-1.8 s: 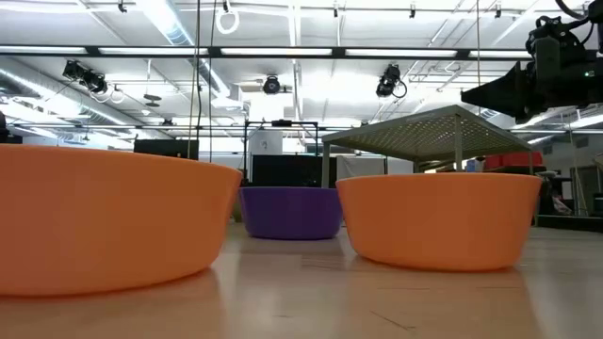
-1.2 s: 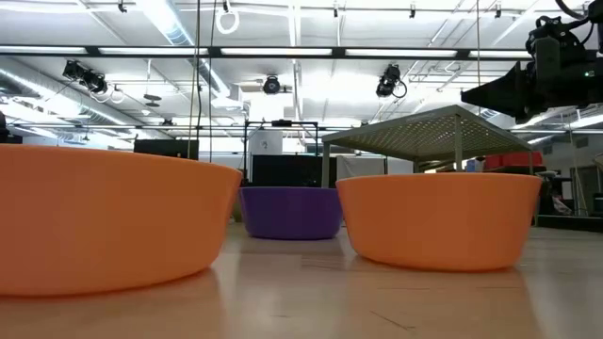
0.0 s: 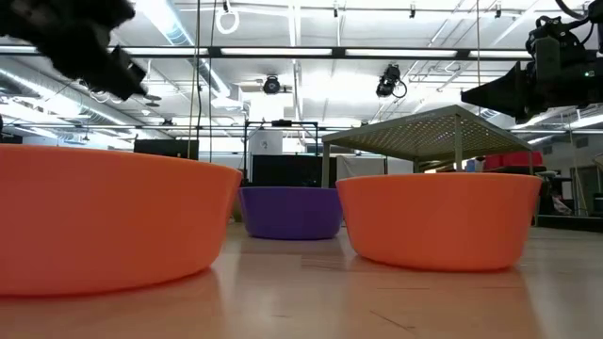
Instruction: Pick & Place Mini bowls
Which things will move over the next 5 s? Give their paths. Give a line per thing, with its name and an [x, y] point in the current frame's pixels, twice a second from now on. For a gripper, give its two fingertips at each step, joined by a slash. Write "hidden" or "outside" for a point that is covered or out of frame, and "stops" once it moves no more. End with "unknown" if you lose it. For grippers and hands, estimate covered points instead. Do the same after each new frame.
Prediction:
small green bowl: hidden hidden hidden hidden hidden [275, 32] [352, 69] [359, 73] [360, 73] [358, 75] [365, 75]
robot's left gripper: [140, 99]/[135, 97] [30, 140]/[17, 137] [83, 164]/[44, 160] [101, 195]/[78, 198] [112, 128]/[108, 127] outside [355, 59]/[355, 59] [356, 58]/[356, 58] [358, 53]/[357, 53] [354, 57]/[354, 57] [357, 51]/[356, 50]
robot's right gripper: [461, 96]/[461, 98] [461, 96]/[461, 98] [461, 96]/[461, 98] [461, 96]/[461, 98] [461, 96]/[461, 98] [461, 96]/[461, 98] [461, 96]/[461, 98] [464, 64]/[463, 66] [432, 5]/[428, 10] [383, 43]/[375, 44] [376, 59]/[374, 59]

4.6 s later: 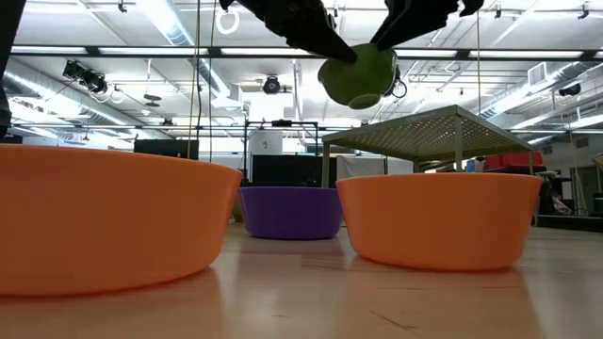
small green bowl: [357, 75] [367, 74] [408, 91] [429, 116] hidden hidden hidden hidden hidden hidden hidden
robot's left gripper: [355, 55]/[354, 55] [359, 49]/[357, 48] [319, 45]/[318, 43] [293, 92]/[292, 90] [272, 96]/[272, 93] [272, 98]/[271, 95] [272, 97]/[271, 94] [270, 76]/[267, 70] [231, 19]/[221, 4] [219, 5]/outside [218, 5]/outside
robot's right gripper: [379, 49]/[371, 50] [376, 59]/[376, 59] [402, 81]/[402, 81] [416, 108]/[416, 108] [410, 123]/[411, 123] [411, 126]/[411, 126] [410, 119]/[414, 119] [402, 43]/[403, 53] [560, 64]/[557, 72] outside outside

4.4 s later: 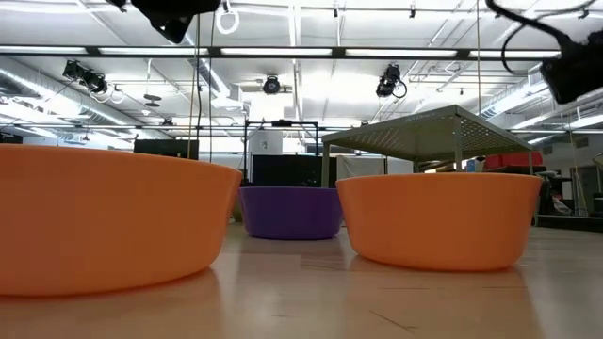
purple plastic bowl: hidden hidden [601, 209] [565, 34] [395, 15] [389, 100] [389, 105] [389, 110] [388, 116] stops
robot's right gripper: outside outside outside outside outside [398, 93]/[398, 93] [404, 108]/[403, 107] [400, 107]/[399, 105] [399, 85]/[400, 85] outside outside

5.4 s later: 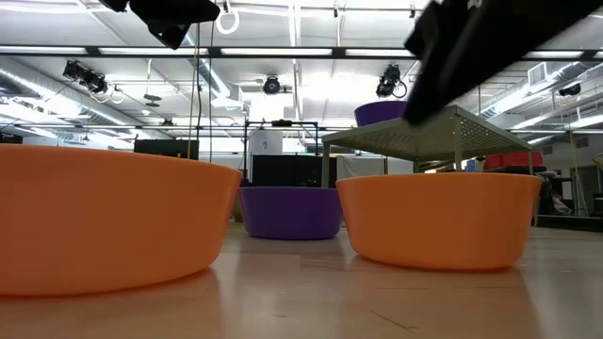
orange plastic bowl: [438, 221] [438, 221] [429, 155] [412, 44] [464, 37] [476, 86] [472, 107] [470, 111] stops
robot's right gripper: [449, 102]/[413, 123] [459, 183]/[431, 184] [453, 195]/[447, 195] outside [475, 7]/[475, 7] [470, 88]/[470, 88] [463, 99]/[463, 99] [461, 100]/[461, 100] [454, 97]/[454, 95] [428, 16]/[426, 22] outside

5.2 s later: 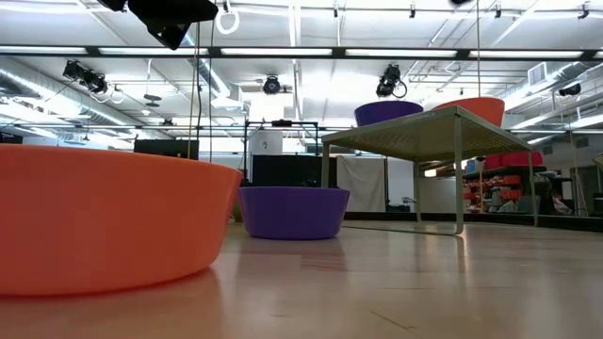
orange plastic bowl: hidden hidden hidden hidden hidden hidden [166, 41] [164, 33] [172, 27] [204, 29] [319, 33]
robot's left gripper: [215, 12]/outside [205, 93]/[204, 89] [195, 175]/[192, 183] [187, 194]/[186, 204] [171, 217]/[170, 222] [181, 202]/[181, 202] [136, 54]/[133, 53] outside outside outside outside
robot's right gripper: outside [354, 1]/[344, 19] [357, 9]/[346, 28] [362, 27]/[352, 43] [363, 28]/[353, 45] [365, 35]/[354, 51] outside outside outside outside outside

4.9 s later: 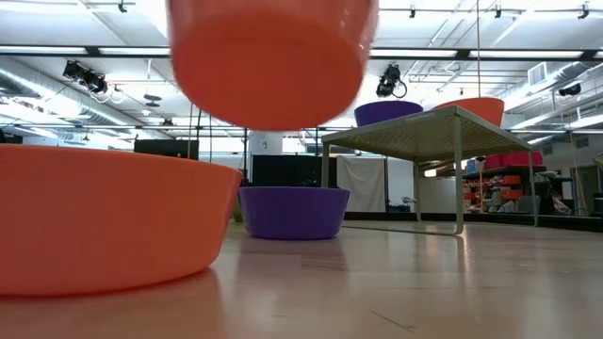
orange plastic bowl: [271, 45] [435, 8] [469, 25] [472, 70] [467, 98] [465, 102] [464, 106] stops
robot's left gripper: outside outside outside [208, 8]/outside [209, 7]/outside [209, 8]/outside [208, 8]/outside [208, 8]/outside [208, 8]/outside [235, 27]/[205, 12] [266, 57]/[249, 47]
robot's right gripper: outside outside outside [462, 58]/[462, 58] [460, 83]/[460, 83] [455, 86]/[455, 86] [451, 80]/[452, 84] [435, 61]/[435, 66] outside outside outside

